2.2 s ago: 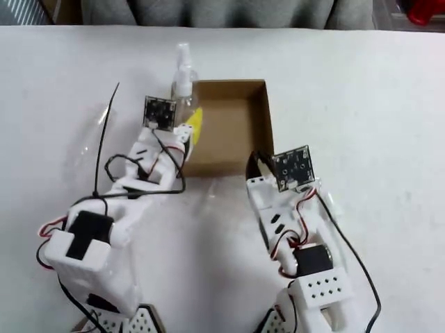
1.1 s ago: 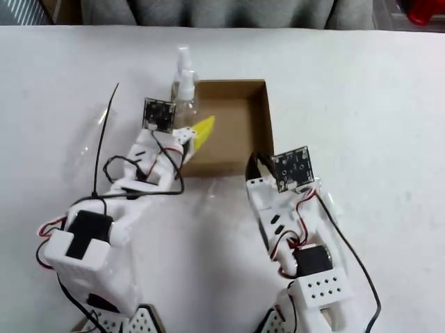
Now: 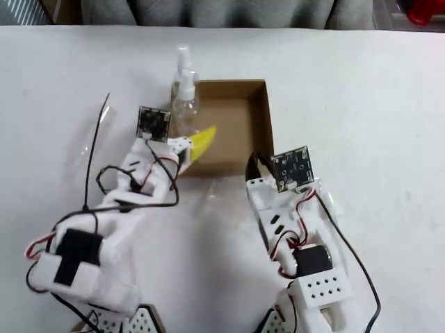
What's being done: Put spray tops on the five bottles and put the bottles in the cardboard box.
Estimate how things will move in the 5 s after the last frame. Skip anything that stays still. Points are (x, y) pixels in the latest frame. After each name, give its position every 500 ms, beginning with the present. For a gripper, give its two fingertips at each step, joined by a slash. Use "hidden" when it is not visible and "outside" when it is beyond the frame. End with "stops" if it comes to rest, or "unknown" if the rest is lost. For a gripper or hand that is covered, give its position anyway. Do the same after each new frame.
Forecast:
clear uncapped bottle: (90, 140) (90, 140) (90, 140) (90, 140) (90, 140) (90, 140) (90, 140) (90, 140) (90, 141) (91, 141) (100, 147)
left gripper: (168, 113)/(216, 127) (160, 121)/(210, 137) (143, 125)/(197, 138) (132, 148)/(189, 160) (135, 175)/(186, 193) (107, 171)/(160, 181) (81, 145)/(136, 142) (75, 114)/(123, 100) (75, 122)/(114, 105) (77, 141)/(105, 121) (88, 149)/(109, 126)
right gripper: (252, 153)/(258, 152) (252, 153)/(258, 152) (253, 154)/(259, 153) (267, 155)/(274, 154) (323, 191)/(331, 192) (340, 226)/(347, 227) (336, 229)/(343, 231) stops

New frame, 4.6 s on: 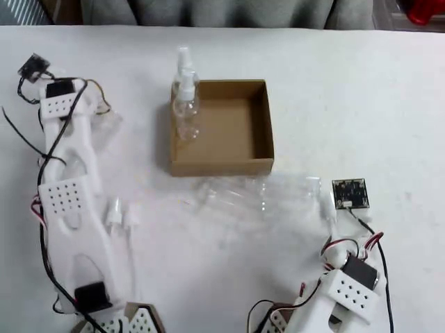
clear uncapped bottle: (91, 142) (102, 148) (102, 148) (100, 146) (101, 145) (103, 144) (107, 146) (116, 155) (125, 163) (128, 167) (131, 170)
left gripper: (78, 144)/(103, 124) (90, 150)/(111, 126) (90, 145)/(111, 121) (87, 138)/(109, 114) (99, 141)/(119, 119) (102, 136)/(122, 113) (102, 136)/(122, 112) (110, 150)/(128, 127) (117, 164)/(133, 143) (110, 177)/(125, 162) (99, 191)/(113, 181)

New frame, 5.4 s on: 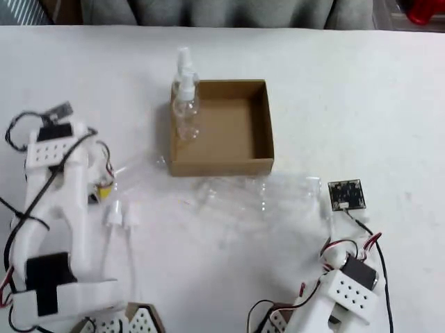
clear uncapped bottle: (133, 173) (133, 168) (132, 163) (126, 143) (124, 132) (125, 135) (125, 133) (125, 132) (125, 131) (121, 133) (117, 139)
left gripper: (91, 202)/(104, 196) (88, 198)/(98, 192) (84, 194)/(93, 188) (80, 189)/(89, 182) (81, 176)/(90, 168) (90, 159)/(100, 134) (105, 152)/(119, 97) (108, 152)/(126, 92) (112, 153)/(132, 111) (107, 143)/(129, 120) (103, 136)/(129, 127)

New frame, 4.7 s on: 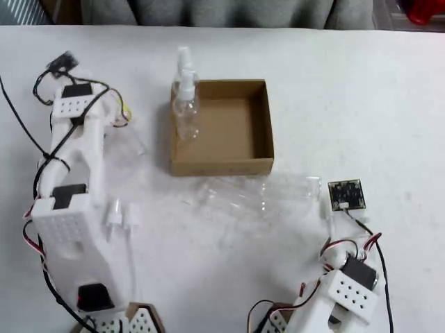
clear uncapped bottle: (120, 133) (115, 144) (120, 151) (124, 157) stops
left gripper: (104, 136)/(129, 117) (102, 135)/(129, 133) (105, 141)/(141, 140) (107, 146)/(150, 146) (107, 146)/(149, 147) (109, 147)/(150, 149) (109, 149)/(148, 151) (107, 146)/(146, 147) (108, 145)/(147, 146) (108, 146)/(147, 147) (111, 145)/(142, 147)

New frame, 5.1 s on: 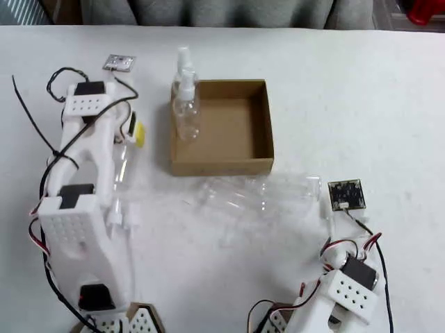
clear uncapped bottle: (122, 157) (126, 164) (123, 165) (122, 164) (120, 150) (117, 154) (113, 178) (107, 199) (107, 200) (103, 199) (99, 198)
left gripper: (111, 144)/(141, 146) (113, 148)/(152, 157) (113, 146)/(152, 160) (116, 148)/(145, 161) (113, 134)/(142, 142) (109, 138)/(139, 145) (104, 163)/(134, 169) (96, 187)/(126, 192) (97, 189)/(126, 193) (92, 187)/(121, 192) (88, 186)/(117, 191)
right gripper: (334, 230)/(341, 232) (334, 230)/(341, 232) (334, 230)/(341, 232) (334, 230)/(341, 232) (334, 230)/(341, 232) (334, 230)/(341, 232) (338, 231)/(345, 232) (346, 232)/(355, 233) (340, 227)/(358, 225) (328, 214)/(354, 209) (330, 211)/(357, 209)

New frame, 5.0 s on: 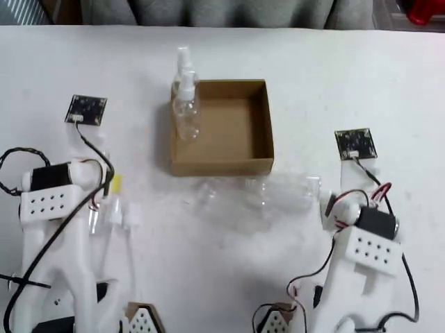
clear uncapped bottle: (99, 198) (100, 198) (101, 198) (101, 198) (101, 198) (96, 194) (86, 182) (87, 171) (101, 163) (108, 169) (124, 172)
white spray top: (334, 217) (334, 217) (334, 217) (334, 217) (335, 217) (347, 212) (359, 197) (357, 170) (370, 125) (313, 89) (259, 54)
left gripper: (88, 186)/(117, 191) (89, 187)/(117, 192) (89, 187)/(118, 192) (89, 187)/(118, 192) (89, 187)/(118, 192) (84, 183)/(115, 188) (71, 169)/(109, 173) (70, 154)/(111, 156) (85, 143)/(128, 145) (94, 146)/(138, 150) (110, 148)/(153, 155)
right gripper: (330, 211)/(357, 209) (327, 212)/(353, 210) (325, 212)/(350, 210) (323, 212)/(347, 210) (325, 211)/(343, 210) (338, 205)/(353, 205) (346, 187)/(366, 186) (338, 155)/(366, 154) (351, 114)/(383, 118) (288, 80)/(335, 79) (234, 46)/(285, 39)

